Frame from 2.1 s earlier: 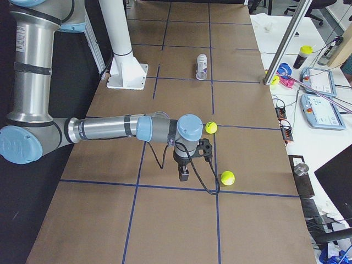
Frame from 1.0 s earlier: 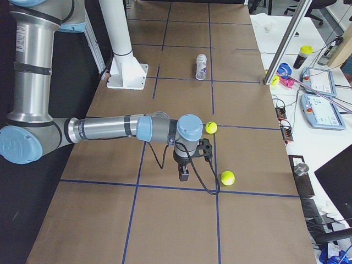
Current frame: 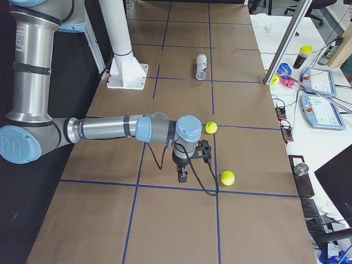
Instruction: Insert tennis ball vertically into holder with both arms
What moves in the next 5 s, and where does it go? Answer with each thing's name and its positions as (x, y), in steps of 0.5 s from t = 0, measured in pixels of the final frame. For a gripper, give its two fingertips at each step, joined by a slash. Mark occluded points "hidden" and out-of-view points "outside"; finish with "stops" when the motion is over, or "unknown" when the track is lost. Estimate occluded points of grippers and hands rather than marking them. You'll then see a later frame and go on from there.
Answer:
robot's left gripper: outside outside (197, 2)/(192, 5) (204, 14)/(197, 16) (204, 30)/(194, 32) (202, 47)/(191, 49) (203, 57)/(191, 59) (204, 64)/(192, 66) (205, 66)/(194, 69) (206, 69)/(195, 72) (207, 70)/(195, 73)

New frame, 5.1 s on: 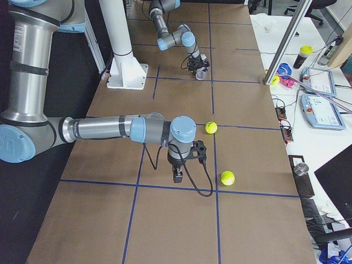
clear tennis ball can: (201, 67) (202, 67) (203, 67) (205, 66) (206, 64) (206, 61) (204, 62) (202, 63) (200, 65) (198, 66) (197, 67)
robot's left gripper: (207, 70)/(195, 73) (207, 72)/(196, 74) (208, 72)/(198, 74) (210, 71)/(201, 74) (216, 62)/(207, 68) (215, 55)/(206, 60) (210, 52)/(202, 57) (209, 55)/(201, 59) (207, 57)/(199, 61) (205, 58)/(197, 62) (204, 58)/(197, 63)
robot's right gripper: (173, 160)/(176, 179) (173, 160)/(176, 179) (174, 159)/(176, 178) (174, 159)/(177, 178) (176, 157)/(179, 176) (179, 152)/(183, 170) (185, 144)/(191, 161) (190, 138)/(197, 155) (202, 128)/(208, 143) (210, 118)/(213, 133) (210, 116)/(213, 130)

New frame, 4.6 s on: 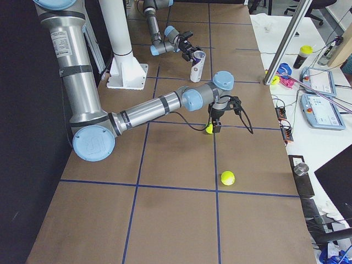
yellow tennis ball: (211, 128) (211, 128) (211, 128) (211, 128) (212, 125) (212, 122) (212, 113) (208, 78) (201, 58) (197, 52) (197, 49)
robot's right gripper: (211, 117)/(214, 132) (210, 116)/(212, 129) (207, 116)/(210, 128) (208, 120)/(211, 131) (209, 122)/(213, 133) (210, 124)/(213, 132) (213, 108)/(216, 116) (209, 77)/(210, 86) (202, 56)/(201, 65) (198, 48)/(196, 57) (197, 46)/(196, 55)

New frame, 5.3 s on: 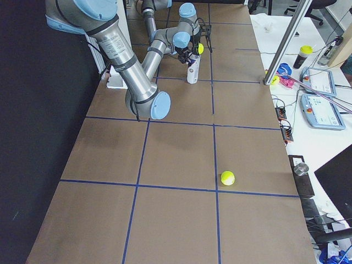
yellow tennis ball: (198, 49) (194, 70) hidden hidden hidden hidden (193, 79) stops
robot's right gripper: (199, 46)/(198, 55) (199, 44)/(197, 55) (198, 43)/(197, 55) (203, 57)/(203, 69) (217, 88)/(219, 99) (229, 123)/(233, 135) (230, 155)/(236, 168) (228, 167)/(236, 180) (224, 168)/(232, 181) (222, 169)/(231, 182) (222, 171)/(231, 183)

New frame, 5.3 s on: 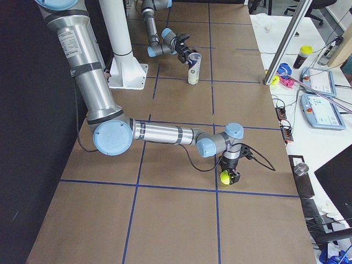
yellow tennis ball: (227, 177) (228, 148) (229, 119) (216, 90) (202, 61) (196, 48) (196, 50) (194, 62) (193, 71) stops
robot's left gripper: (200, 60)/(192, 65) (200, 60)/(192, 65) (200, 60)/(192, 65) (200, 60)/(192, 65) (200, 60)/(192, 65) (200, 60)/(192, 65) (200, 60)/(192, 65) (200, 60)/(192, 65) (200, 60)/(191, 64) (200, 55)/(191, 59) (205, 46)/(195, 50)
robot's right gripper: (223, 173)/(231, 184) (230, 158)/(236, 167) (225, 108)/(228, 118) (206, 64)/(205, 74) (198, 46)/(196, 56) (197, 44)/(195, 53) (197, 44)/(195, 55) (197, 43)/(194, 56) (200, 43)/(197, 56) (208, 49)/(205, 63) (212, 58)/(209, 72)

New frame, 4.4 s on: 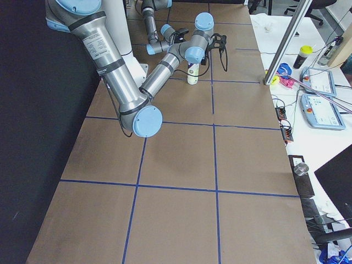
robot's left gripper: (200, 55)/(191, 60) (204, 47)/(194, 52) (214, 36)/(205, 40) (221, 34)/(215, 39) (227, 28)/(222, 34) (228, 15)/(225, 20) (221, 1)/(219, 6) outside outside stops
robot's right gripper: (207, 48)/(204, 62) (211, 57)/(209, 71) (214, 65)/(213, 80) (214, 83)/(215, 98) (214, 97)/(216, 112) (212, 117)/(214, 133) (210, 137)/(213, 154) (206, 149)/(209, 166) (203, 155)/(206, 173) (200, 159)/(203, 178) (197, 162)/(200, 181)

